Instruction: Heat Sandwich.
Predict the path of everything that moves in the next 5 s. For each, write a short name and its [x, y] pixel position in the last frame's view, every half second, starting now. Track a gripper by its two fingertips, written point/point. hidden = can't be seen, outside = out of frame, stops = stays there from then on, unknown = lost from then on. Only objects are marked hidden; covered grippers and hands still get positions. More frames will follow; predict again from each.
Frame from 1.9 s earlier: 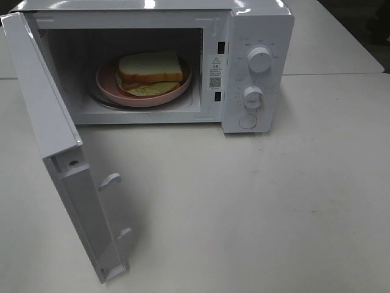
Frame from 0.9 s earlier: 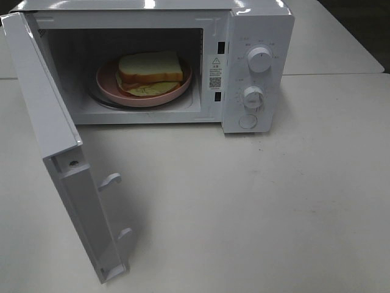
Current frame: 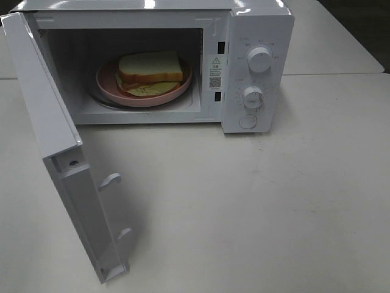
white microwave door: [63, 140] [63, 140] [63, 140] [63, 140] [63, 140] [63, 140] [63, 140] [98, 119] [118, 100] [123, 86] [124, 77]
left gripper: outside outside outside outside outside outside [22, 94]/[25, 100] [64, 94]/[67, 99] [108, 85]/[111, 90] [141, 69]/[145, 74] [162, 54]/[166, 58]

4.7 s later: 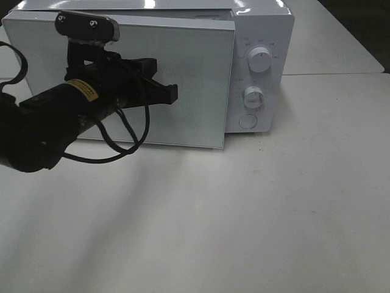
left gripper: [152, 62]/[155, 67] [172, 55]/[176, 59] [192, 57]/[196, 61] [189, 59]/[193, 63] [169, 62]/[173, 66] [156, 101]/[161, 105] [146, 153]/[154, 159] [42, 137]/[46, 142] outside outside outside

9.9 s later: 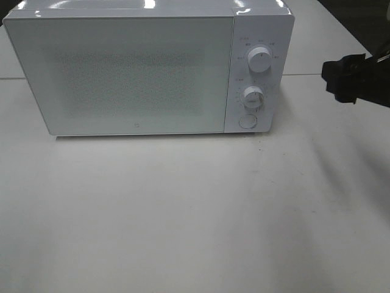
right gripper: [324, 69]/[347, 61] [292, 88]/[322, 86] [263, 108]/[298, 110] [246, 113]/[284, 114] [236, 111]/[276, 112] [230, 102]/[272, 103] [229, 98]/[270, 99] [233, 98]/[268, 99] [242, 97]/[263, 98] [243, 95]/[262, 101] [245, 93]/[262, 103]

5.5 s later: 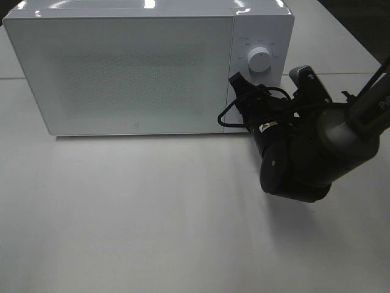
right gripper: [246, 90]/[261, 105] [249, 89]/[257, 106] [252, 88]/[254, 107] [254, 86]/[250, 110] [249, 79]/[245, 119] [251, 88]/[252, 130] [235, 107]/[256, 138] [240, 149]/[254, 154] [263, 189]/[266, 171] [330, 197]/[342, 184] [370, 201]/[388, 192]

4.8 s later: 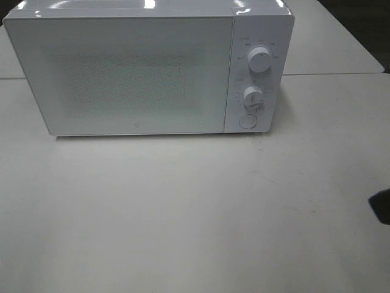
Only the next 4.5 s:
right gripper: [370, 201]/[388, 192] outside outside outside outside outside outside [357, 92]/[377, 87] [319, 103]/[347, 102] [288, 112]/[323, 114]

